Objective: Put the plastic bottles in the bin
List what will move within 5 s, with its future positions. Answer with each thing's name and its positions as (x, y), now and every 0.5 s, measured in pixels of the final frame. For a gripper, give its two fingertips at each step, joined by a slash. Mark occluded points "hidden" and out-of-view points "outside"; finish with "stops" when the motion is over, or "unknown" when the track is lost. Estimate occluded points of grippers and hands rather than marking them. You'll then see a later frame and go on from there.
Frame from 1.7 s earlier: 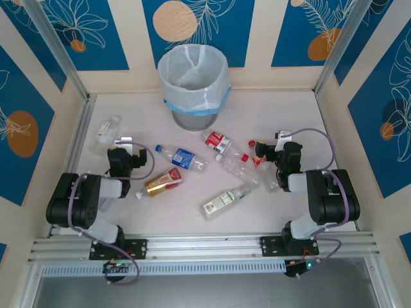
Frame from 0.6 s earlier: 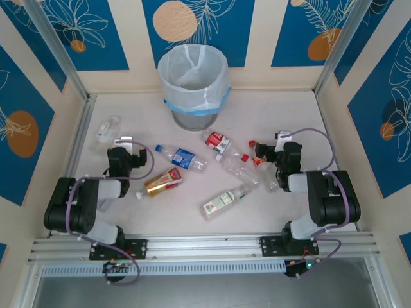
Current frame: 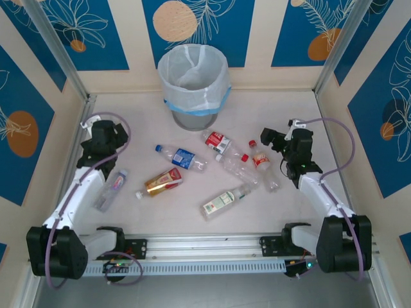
clear bottle with purple label: (111, 191) (116, 195) (122, 199) (127, 203) (127, 203) (129, 198) (131, 193) (135, 170) (147, 120) (160, 81) (171, 72)
robot's left gripper: (94, 142)/(116, 130) (96, 169)/(118, 157) (106, 189)/(127, 177) (117, 193)/(139, 185) (120, 197)/(139, 191) (123, 190)/(135, 186) (125, 185)/(135, 182) (126, 162)/(135, 160) (140, 106)/(148, 104) (161, 50)/(168, 50) (174, 26)/(181, 27)
robot's right gripper: (267, 131)/(287, 137) (264, 139)/(282, 149) (261, 143)/(279, 152) (254, 145)/(274, 153) (250, 143)/(270, 150) (250, 144)/(271, 150) (251, 138)/(272, 144) (251, 133)/(271, 139) (245, 130)/(264, 135) (247, 134)/(265, 140) (248, 138)/(266, 143)

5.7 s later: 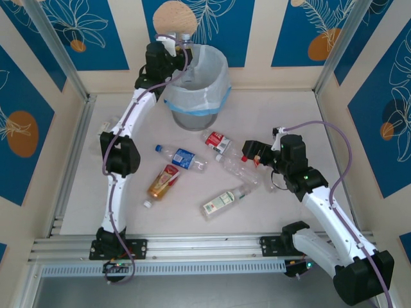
red-capped bottle with orange label: (265, 167) (265, 167) (265, 167) (265, 167) (265, 167) (265, 167) (267, 168) (268, 168) (267, 167) (270, 162) (272, 154)
robot's left gripper: (184, 50)/(191, 50) (177, 49)/(196, 50) (174, 45)/(193, 43) (165, 78)/(185, 76) (146, 106)/(168, 102) (136, 121)/(159, 115) (133, 123)/(156, 116) stops
robot's right gripper: (246, 144)/(266, 149) (247, 144)/(267, 150) (260, 156)/(282, 165) (259, 158)/(281, 165) (257, 161)/(279, 167) (251, 161)/(272, 165) (257, 163)/(275, 167) (258, 163)/(278, 167) (258, 164)/(273, 167) (263, 159)/(275, 161) (266, 150)/(278, 152)

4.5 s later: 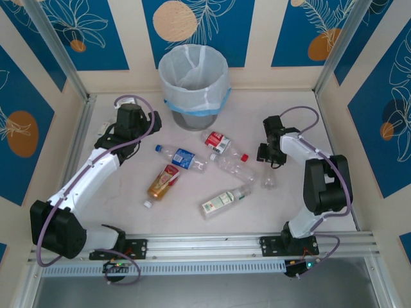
red-capped bottle with orange label: (270, 162) (272, 154) (260, 133) (245, 107) (226, 67) (209, 51) (199, 57) (196, 61) (187, 76) (183, 85) (185, 86)
robot's left gripper: (131, 124)/(154, 117) (131, 124)/(154, 117) (146, 122)/(168, 123) (149, 135)/(170, 138) (146, 135)/(167, 137) (145, 135)/(167, 137) (151, 137)/(171, 138) (151, 136)/(171, 137) (149, 136)/(170, 137) (134, 135)/(157, 132) (129, 140)/(151, 134)
robot's right gripper: (263, 159)/(275, 161) (266, 149)/(278, 152) (252, 128)/(263, 129) (238, 105)/(247, 105) (215, 64)/(225, 63) (199, 43)/(208, 43) (187, 51)/(196, 50) (186, 60)/(196, 59) (182, 64)/(199, 62) (185, 60)/(203, 57) (202, 90)/(222, 85)

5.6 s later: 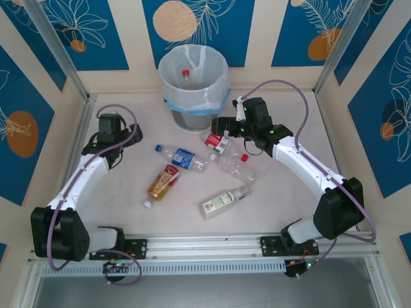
square clear bottle with white label: hidden hidden (105, 135) (106, 136) (106, 136) (108, 136) (108, 135) (107, 132) (110, 126) (114, 120) (126, 114)
robot's left gripper: (112, 139)/(134, 131) (97, 140)/(118, 130) (88, 135)/(110, 130) (90, 135)/(110, 134) (96, 139)/(115, 139) (100, 144)/(118, 145) (99, 139)/(116, 141) (100, 137)/(113, 139) (100, 135)/(113, 134) (104, 127)/(117, 124) (124, 123)/(137, 120)
robot's right gripper: (214, 124)/(235, 124) (221, 138)/(242, 141) (227, 134)/(247, 139) (231, 136)/(251, 141) (234, 140)/(254, 145) (236, 141)/(257, 147) (237, 142)/(257, 149) (237, 141)/(257, 148) (235, 143)/(255, 150) (234, 142)/(253, 149) (231, 143)/(250, 149)

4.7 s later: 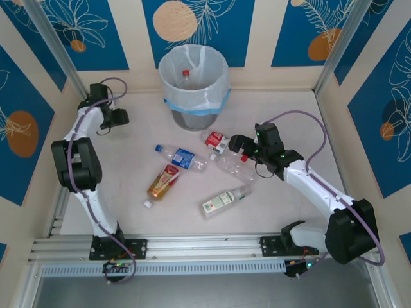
square clear bottle with white label: (116, 117) (132, 112) (147, 104) (168, 88) (189, 64) (195, 57) (199, 57) (200, 65) hidden hidden hidden
robot's left gripper: (112, 124)/(125, 121) (131, 121)/(144, 119) (138, 109)/(152, 107) (161, 88)/(175, 90) (189, 66)/(202, 71) (194, 52)/(208, 58) (195, 57)/(209, 63) (194, 67)/(207, 73) (195, 67)/(211, 74) (194, 66)/(213, 74) (194, 59)/(213, 68)
robot's right gripper: (233, 142)/(253, 149) (229, 142)/(249, 147) (221, 141)/(241, 144) (215, 134)/(235, 133) (217, 133)/(238, 133) (222, 134)/(244, 133) (227, 138)/(249, 137) (228, 139)/(250, 139) (227, 140)/(249, 140) stops

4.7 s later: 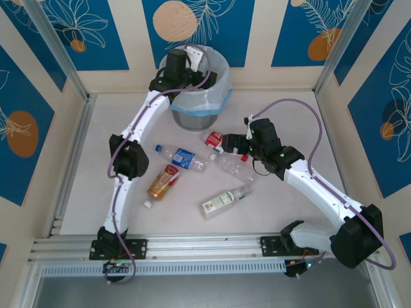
robot's left gripper: (195, 66)/(214, 74) (193, 56)/(213, 64) (194, 81)/(214, 88) (187, 118)/(207, 125) (174, 125)/(195, 132) (165, 130)/(187, 135) (160, 131)/(183, 137) (159, 131)/(182, 136) stops
robot's right gripper: (226, 139)/(248, 139) (226, 142)/(248, 143) (230, 150)/(252, 150) (226, 166)/(247, 162) (223, 171)/(241, 161) (226, 175)/(241, 163) (224, 176)/(237, 164) (226, 178)/(238, 166) (229, 176)/(236, 168) (228, 173)/(234, 166) (228, 170)/(234, 163)

